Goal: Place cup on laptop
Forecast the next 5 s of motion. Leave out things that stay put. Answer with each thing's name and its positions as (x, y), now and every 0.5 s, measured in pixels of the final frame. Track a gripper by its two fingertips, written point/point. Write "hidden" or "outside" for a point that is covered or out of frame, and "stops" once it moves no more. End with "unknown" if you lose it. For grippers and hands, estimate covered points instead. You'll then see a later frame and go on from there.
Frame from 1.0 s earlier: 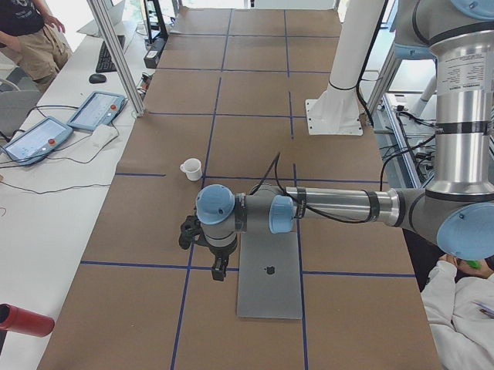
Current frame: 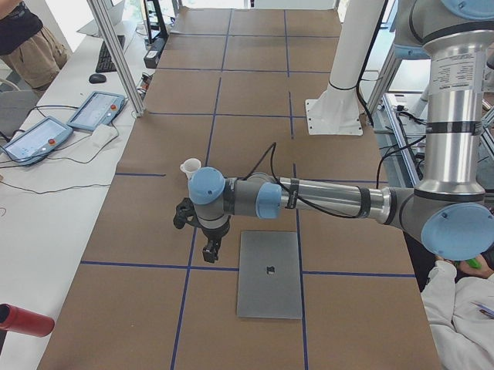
white cup: (192, 169) (192, 169) (192, 169) (192, 169) (193, 168) (193, 167) (193, 166) (183, 169) (204, 195) (238, 228) (261, 257)
robot gripper: (209, 262)/(213, 255) (197, 231)/(200, 225) (184, 200)/(186, 195) (172, 168)/(173, 165) (176, 169)/(177, 166) (180, 170)/(181, 167) (182, 170)/(182, 167) (170, 173)/(171, 171) (190, 200)/(191, 198) (222, 235)/(223, 232) (245, 266)/(245, 261)

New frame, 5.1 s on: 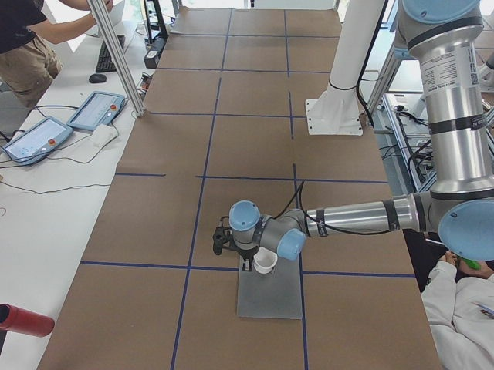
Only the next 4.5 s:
robot gripper: (248, 271)/(249, 265) (248, 276)/(249, 269) (248, 282)/(250, 273) (246, 283)/(247, 274) (240, 281)/(242, 272) (235, 279)/(238, 271) stops

